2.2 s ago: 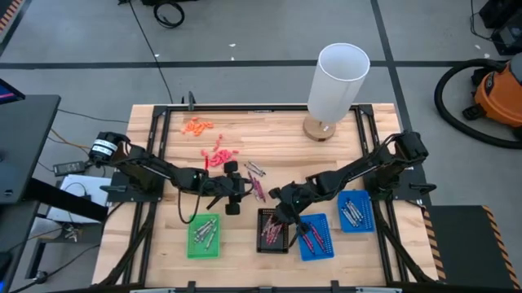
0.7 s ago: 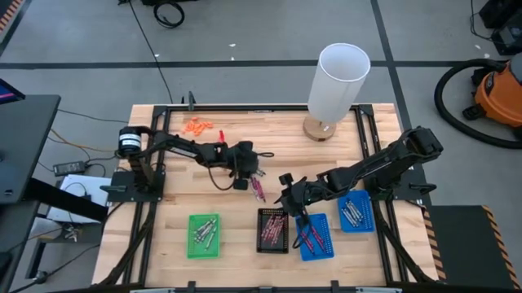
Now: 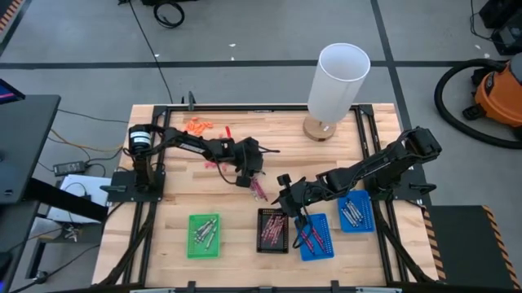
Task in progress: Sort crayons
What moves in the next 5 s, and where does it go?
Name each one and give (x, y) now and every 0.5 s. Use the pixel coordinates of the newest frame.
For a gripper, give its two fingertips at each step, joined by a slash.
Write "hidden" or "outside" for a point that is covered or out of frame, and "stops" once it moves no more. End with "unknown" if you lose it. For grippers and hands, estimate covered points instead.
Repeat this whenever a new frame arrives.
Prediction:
grey-wrapped crayon: hidden (256, 170) (265, 165) (278, 158) (287, 152) (288, 162) (289, 165) (289, 165) (301, 181) hidden hidden
robot's left gripper: (259, 166)/(257, 172) (258, 169)/(257, 172) (257, 168)/(257, 169) (275, 160)/(275, 161) (289, 150)/(289, 151) (289, 160)/(289, 161) (289, 165)/(289, 166) (290, 163)/(290, 168) (285, 171)/(285, 182) (273, 182)/(272, 192) (273, 179)/(273, 189)
robot's right gripper: (274, 210)/(272, 205) (275, 206)/(273, 200) (281, 191)/(281, 185) (286, 171)/(288, 164) (295, 171)/(297, 163) (284, 168)/(287, 159) (280, 169)/(283, 160) (281, 165)/(281, 163) (292, 183)/(293, 180) (314, 203)/(315, 201) (330, 219)/(332, 217)

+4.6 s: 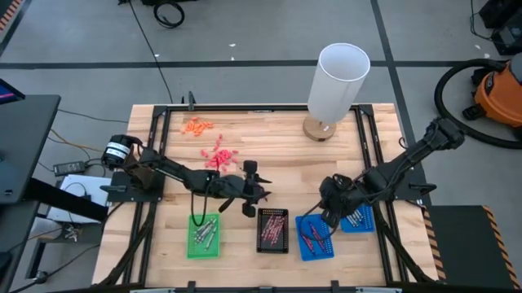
robot's left gripper: (272, 182)/(271, 192) (274, 175)/(274, 184) (279, 171)/(279, 180) (281, 170)/(280, 180) (280, 172)/(280, 182) (277, 172)/(277, 181) (272, 179)/(271, 189) (265, 180)/(265, 189) (260, 180)/(260, 189) (254, 181)/(254, 190) (247, 182)/(247, 191)
robot's right gripper: (319, 207)/(320, 205) (333, 221)/(335, 220) (345, 229)/(347, 228) (354, 217)/(357, 215) (339, 206)/(342, 203) (316, 189)/(318, 185) (297, 183)/(299, 179) (286, 180)/(286, 176) (282, 183)/(283, 178) (281, 184)/(281, 179) (277, 181)/(278, 177)

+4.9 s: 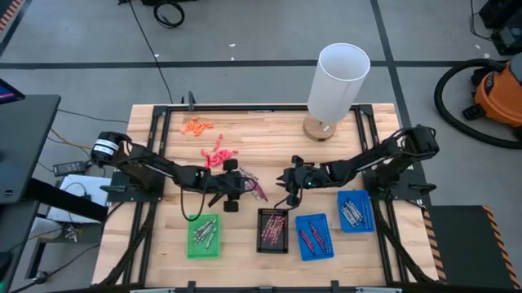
grey-wrapped crayon: (250, 174) (250, 174) (250, 174) (250, 174) (250, 174) (250, 174) (250, 174) (251, 171) (252, 173) (255, 181) (261, 182)
robot's left gripper: (249, 181)/(249, 190) (245, 184)/(245, 192) (245, 176)/(245, 185) (244, 173)/(243, 182) (250, 166)/(249, 174) (250, 169)/(248, 176) (248, 173)/(248, 174) (247, 169)/(247, 170) (248, 171)/(248, 171) (250, 190)/(250, 191) (259, 189)/(259, 190)

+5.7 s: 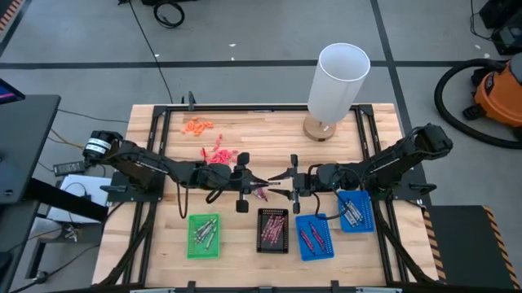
grey-wrapped crayon: (271, 183) (271, 183) (271, 183) (273, 185) (282, 190) hidden hidden hidden (352, 217) stops
robot's left gripper: (268, 183)/(268, 184) (269, 182)/(269, 183) (269, 181)/(269, 184) (266, 177)/(266, 187) (262, 176)/(262, 186) (262, 169)/(262, 179) (263, 170)/(263, 179) (263, 170)/(263, 179) (263, 170)/(263, 179) (262, 171)/(261, 180) (259, 176)/(257, 186)
robot's right gripper: (268, 189)/(268, 180) (268, 187)/(268, 181) (268, 185)/(268, 183) (270, 185)/(270, 183) (282, 193)/(282, 191) (305, 214)/(305, 212) (335, 235)/(335, 234) (353, 213)/(355, 211) (358, 211)/(359, 209) (352, 213)/(356, 209) (323, 190)/(325, 185)

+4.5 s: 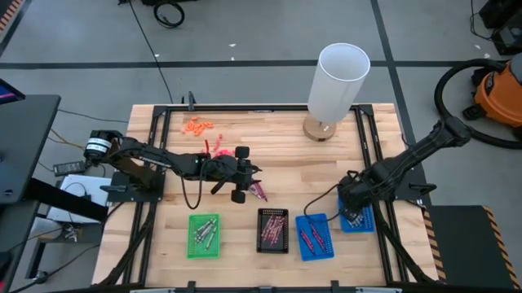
pink crayon: (250, 186) (250, 186) (250, 186) (250, 186) (250, 186) (249, 187) (248, 188) (250, 188) (260, 182) (270, 176) (275, 173)
robot's left gripper: (262, 171)/(261, 180) (259, 176)/(257, 186) (251, 181)/(249, 190) (248, 178)/(246, 186) (246, 180)/(244, 189) (241, 180)/(239, 188) (239, 182)/(238, 186) (238, 182)/(238, 183) (245, 178)/(244, 179) (265, 174)/(265, 175) (274, 172)/(274, 174)
robot's right gripper: (352, 213)/(356, 209) (323, 190)/(325, 185) (299, 183)/(301, 177) (294, 187)/(295, 181) (292, 187)/(293, 181) (292, 187)/(293, 181) (291, 188)/(292, 181) (291, 188)/(292, 181) (285, 181)/(286, 175) (273, 173)/(275, 164) (272, 172)/(274, 162)

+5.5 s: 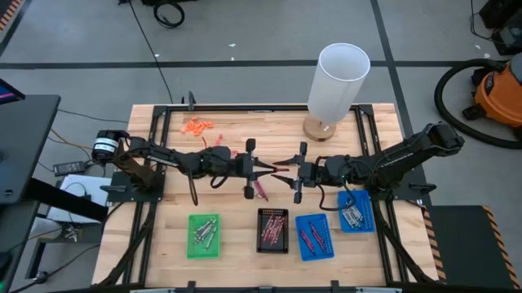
pink crayon: (279, 170) (279, 170) (281, 171) (283, 174) (294, 200) (309, 224) (316, 236) (318, 245) (320, 249) stops
robot's left gripper: (277, 169)/(277, 170) (277, 169)/(277, 170) (277, 169)/(277, 171) (276, 166)/(276, 174) (270, 172)/(270, 180) (270, 172)/(270, 180) (270, 172)/(269, 180) (268, 173)/(267, 181) (265, 175)/(264, 183) (254, 183)/(253, 190) (250, 190)/(248, 197)
robot's right gripper: (271, 175)/(273, 164) (271, 173)/(272, 164) (272, 171)/(272, 170) (276, 172)/(276, 170) (284, 201)/(284, 199) (303, 231)/(303, 229) (310, 233)/(310, 231) (311, 250)/(310, 246) (310, 243)/(308, 239) (306, 217)/(306, 211) (305, 214)/(305, 208)

